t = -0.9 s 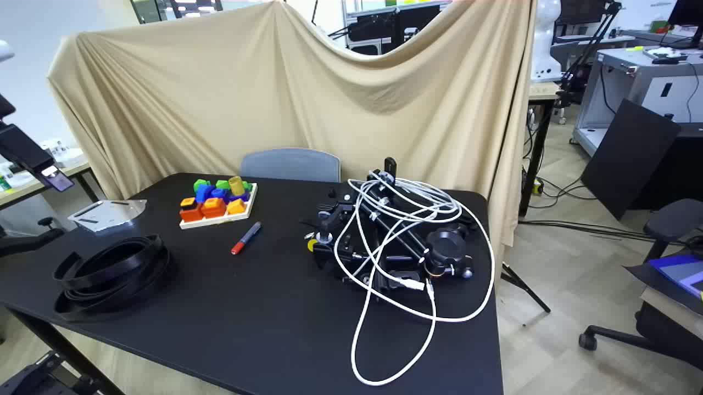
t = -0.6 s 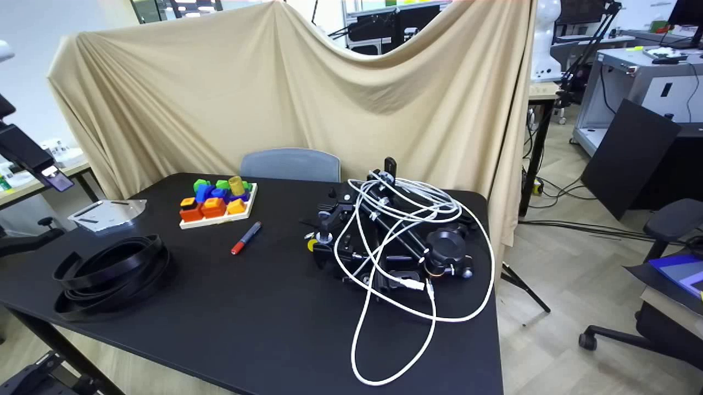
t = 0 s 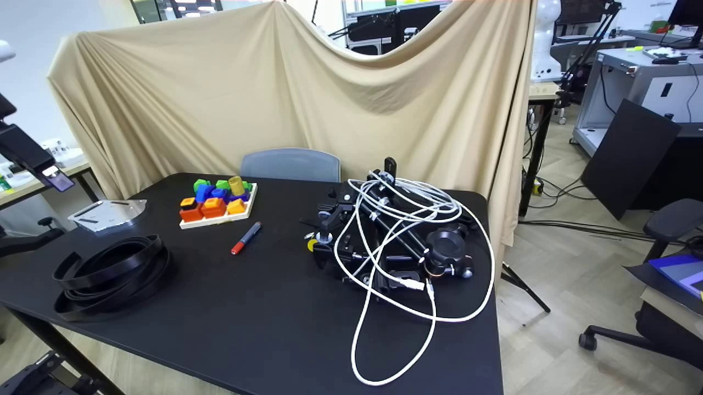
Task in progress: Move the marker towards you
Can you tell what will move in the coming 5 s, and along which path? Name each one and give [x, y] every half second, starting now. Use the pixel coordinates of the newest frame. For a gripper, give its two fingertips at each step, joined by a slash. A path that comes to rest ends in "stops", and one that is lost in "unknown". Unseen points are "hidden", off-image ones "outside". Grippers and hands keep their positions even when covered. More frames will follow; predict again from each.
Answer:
gray marker with red cap: [246, 238] [246, 238] [246, 238] [246, 238] [246, 238] [246, 238] [246, 238] [245, 238] [244, 238] [236, 235] [225, 237]
black two-finger gripper: [67, 188]/[51, 187] [120, 178]/[97, 174] [185, 184]/[153, 182] [202, 195]/[172, 193] [220, 206]/[191, 205] [236, 215]/[208, 213] [252, 225]/[226, 221] [254, 232]/[239, 228] [253, 234]/[244, 231] [246, 231]/[238, 228] [236, 232]/[228, 229]

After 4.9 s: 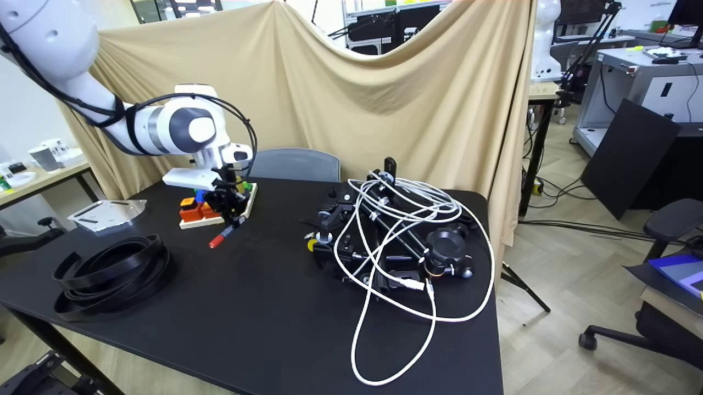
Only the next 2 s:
gray marker with red cap: [227, 232] [220, 251] [213, 271] [215, 275] [216, 278]
black two-finger gripper: [237, 227]/[230, 224] [231, 246]/[224, 242] [225, 266]/[219, 261] [228, 268]/[214, 258] [231, 271]/[211, 256]

